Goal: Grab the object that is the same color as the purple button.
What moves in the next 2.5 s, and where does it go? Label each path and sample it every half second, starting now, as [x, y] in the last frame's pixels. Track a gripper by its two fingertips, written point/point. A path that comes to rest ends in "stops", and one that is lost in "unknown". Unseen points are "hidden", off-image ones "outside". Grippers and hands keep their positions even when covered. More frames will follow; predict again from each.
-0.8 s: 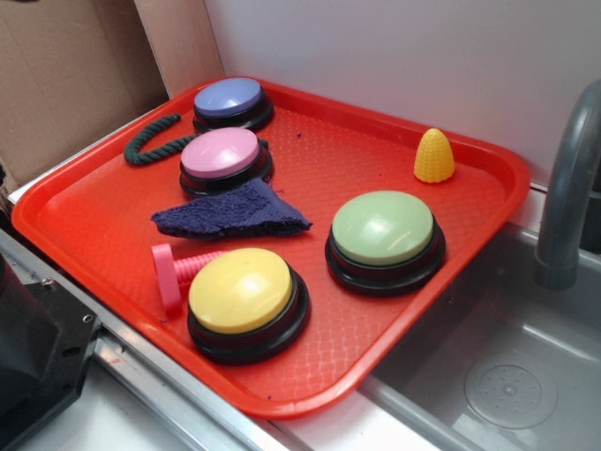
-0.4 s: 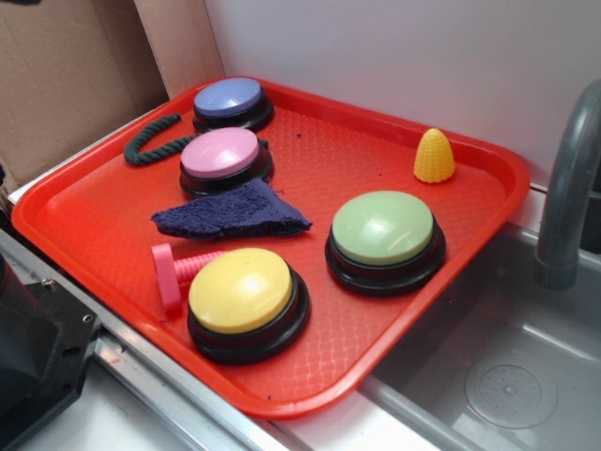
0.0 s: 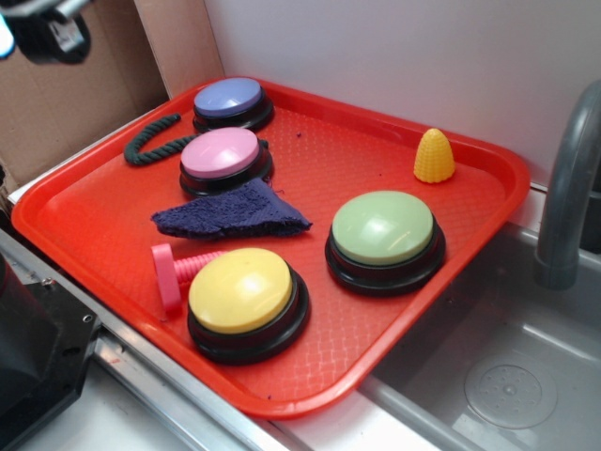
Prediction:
robot's right gripper: [5, 50]/[67, 54] [69, 144]/[142, 131] [134, 198]/[204, 192] [180, 227]/[245, 224] [198, 227]/[245, 225] [201, 222]/[231, 221]

